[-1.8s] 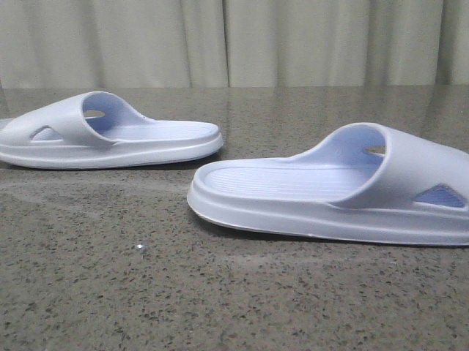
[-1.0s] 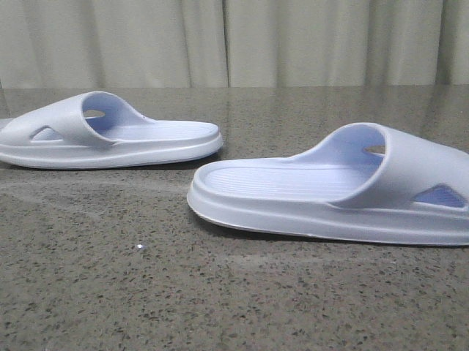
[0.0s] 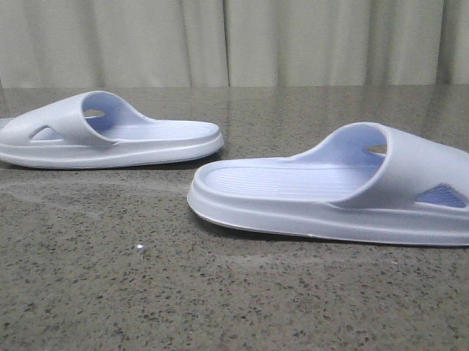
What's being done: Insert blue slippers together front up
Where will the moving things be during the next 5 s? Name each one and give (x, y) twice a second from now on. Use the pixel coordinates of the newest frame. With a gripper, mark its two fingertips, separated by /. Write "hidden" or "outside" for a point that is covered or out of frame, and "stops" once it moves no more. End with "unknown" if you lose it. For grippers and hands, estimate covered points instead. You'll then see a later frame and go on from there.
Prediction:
light blue slipper: (349, 191) (349, 191) (349, 191) (349, 191) (349, 191) (343, 191) (339, 190) (339, 189) stops
left gripper: outside outside outside outside outside outside outside outside (2, 98)/(0, 143) (8, 106)/(3, 141) (16, 117)/(7, 139)

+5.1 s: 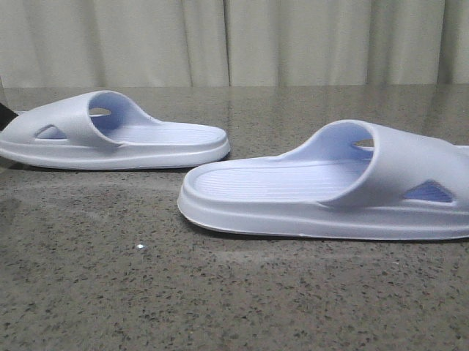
light blue slipper: (111, 136) (107, 103) (103, 71) (105, 34) (106, 21) (114, 21) (126, 29) (124, 34) (126, 31) (130, 46) (127, 92)
light blue slipper: (338, 186) (335, 120) (333, 53) (321, 6) (296, 9) (277, 20) (256, 23) (222, 29) (218, 27) (231, 50) (218, 97)
left gripper: (18, 119)/(7, 139) outside outside outside outside outside outside outside outside (38, 0)/(22, 3) (50, 42)/(31, 57)
right gripper: outside outside outside outside (404, 10)/(416, 26) (391, 27)/(403, 42) (356, 28)/(368, 44) (307, 34)/(317, 48) (297, 33)/(308, 48) (350, 25)/(355, 45) (378, 33)/(384, 52)

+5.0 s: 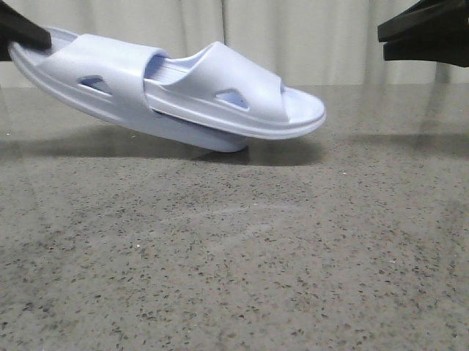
light blue slipper: (127, 92) (135, 127) stops
left gripper: (50, 42)/(31, 57) (55, 89)/(33, 113) (41, 52)/(8, 75) outside outside outside outside outside outside outside outside
right gripper: (378, 33)/(384, 52) (380, 34)/(385, 53) (385, 27)/(391, 45) (415, 15)/(421, 26) (445, 2)/(451, 7) outside outside outside outside outside outside

